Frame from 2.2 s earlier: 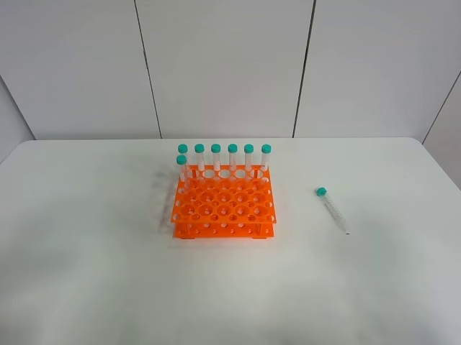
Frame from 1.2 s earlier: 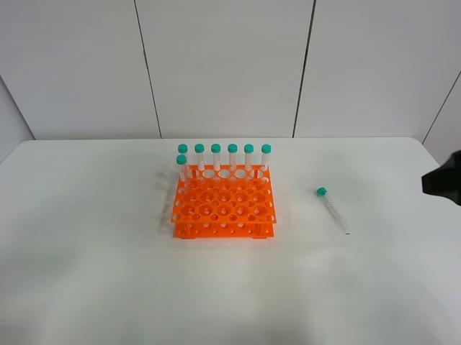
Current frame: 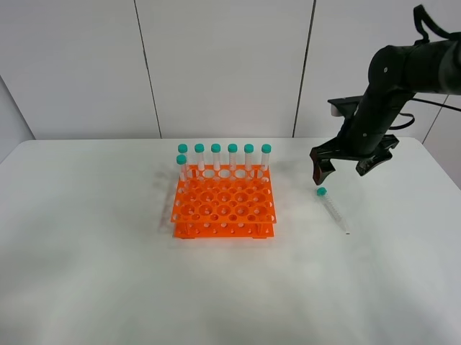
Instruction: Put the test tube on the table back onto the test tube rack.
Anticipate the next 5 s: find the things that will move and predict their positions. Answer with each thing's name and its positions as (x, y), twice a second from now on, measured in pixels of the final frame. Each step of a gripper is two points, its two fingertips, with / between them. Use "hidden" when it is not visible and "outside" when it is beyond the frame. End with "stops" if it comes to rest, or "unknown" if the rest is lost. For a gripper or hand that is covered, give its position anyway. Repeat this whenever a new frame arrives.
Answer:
clear test tube with green cap: (332, 208) (332, 208) (332, 208) (332, 208) (332, 208) (332, 208) (333, 208) (335, 203) (346, 187) (391, 158) (360, 163)
right gripper: (318, 184)/(361, 175) (319, 193)/(362, 186) (321, 202)/(363, 198) (319, 208)/(360, 204) (317, 215)/(358, 210) (316, 219)/(356, 214) (320, 219)/(352, 215) (333, 215)/(347, 213) (346, 201)/(356, 199) (390, 176)/(399, 173) (361, 183)/(369, 178)

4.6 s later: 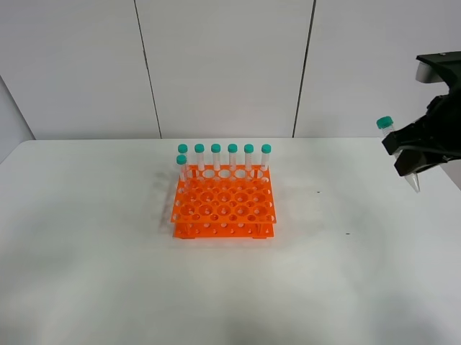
clear test tube with green cap: (400, 152) (350, 165) (299, 178) (255, 188) (243, 194) (233, 202) (233, 202) (233, 202) (232, 204) (231, 206) (230, 208)
left gripper: outside outside outside outside outside (71, 134)/(39, 149) (178, 125)/(159, 145) (209, 143)/(187, 162) (219, 151)/(195, 168) (229, 159)/(204, 174) (240, 167)/(212, 180)
right gripper: (399, 171)/(408, 168) (351, 186)/(359, 181) (303, 202)/(311, 194) (258, 212)/(266, 201) (246, 218)/(254, 207) (236, 227)/(244, 215) (236, 227)/(244, 215) (236, 227)/(244, 215) (235, 230)/(243, 217) (233, 232)/(242, 220) (232, 234)/(241, 222)

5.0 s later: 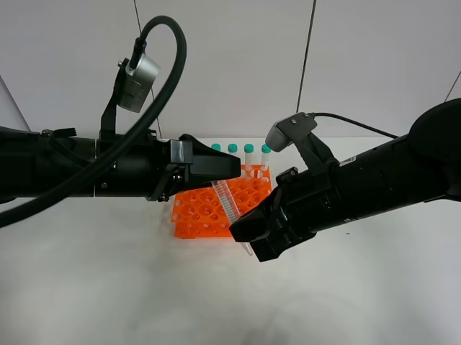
left gripper: (240, 167)/(212, 180) (236, 168)/(214, 179) (232, 170)/(218, 177) (230, 172)/(221, 177) stops
right gripper: (232, 234)/(241, 222) (231, 234)/(241, 222) (231, 234)/(241, 222) (225, 239)/(244, 220) (214, 248)/(247, 213) (229, 242)/(258, 199) (280, 214)/(294, 176) (344, 169)/(386, 150) (397, 164)/(456, 160) (422, 210)/(460, 208) (448, 295)/(460, 295)

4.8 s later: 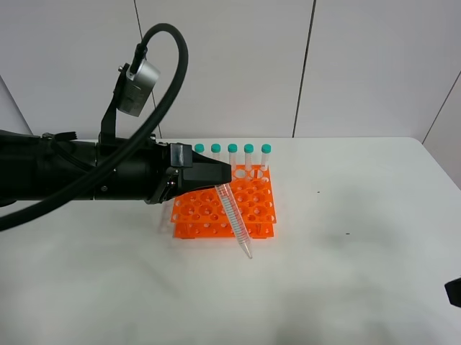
clear test tube with green cap: (232, 211) (232, 211) (232, 211) (232, 211) (233, 196) (206, 172) (164, 153) (177, 146) (188, 142) (185, 157) (201, 162)
left gripper: (230, 173)/(222, 178) (230, 173)/(222, 178) (230, 173)/(222, 178) (230, 173)/(222, 177) (229, 152)/(219, 158) (199, 125)/(191, 132) (167, 119)/(160, 123) (181, 119)/(174, 119) (194, 122)/(186, 119) (189, 138)/(181, 134) (206, 143)/(198, 140)

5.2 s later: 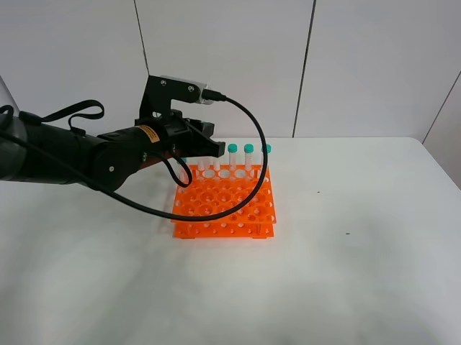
clear test tube with green cap: (206, 163) (198, 159) (197, 159) (198, 163) (199, 169) (199, 175) (200, 176) stops
left gripper: (212, 145)/(203, 142) (202, 143)/(194, 141) (202, 142)/(193, 139) (202, 146)/(194, 143) (203, 152)/(194, 149) (204, 158)/(195, 155) (204, 160)/(195, 157) (204, 161)/(195, 158) (204, 162)/(195, 159) (207, 164)/(195, 160) (211, 160)/(190, 155)

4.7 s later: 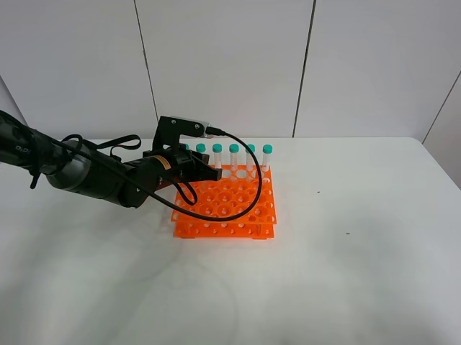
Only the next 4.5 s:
left gripper: (207, 164)/(194, 160) (213, 157)/(186, 152) (190, 158)/(161, 154) (167, 160)/(136, 156) (143, 161)/(111, 157) (91, 187)/(54, 187) (39, 269)/(16, 270) outside outside outside

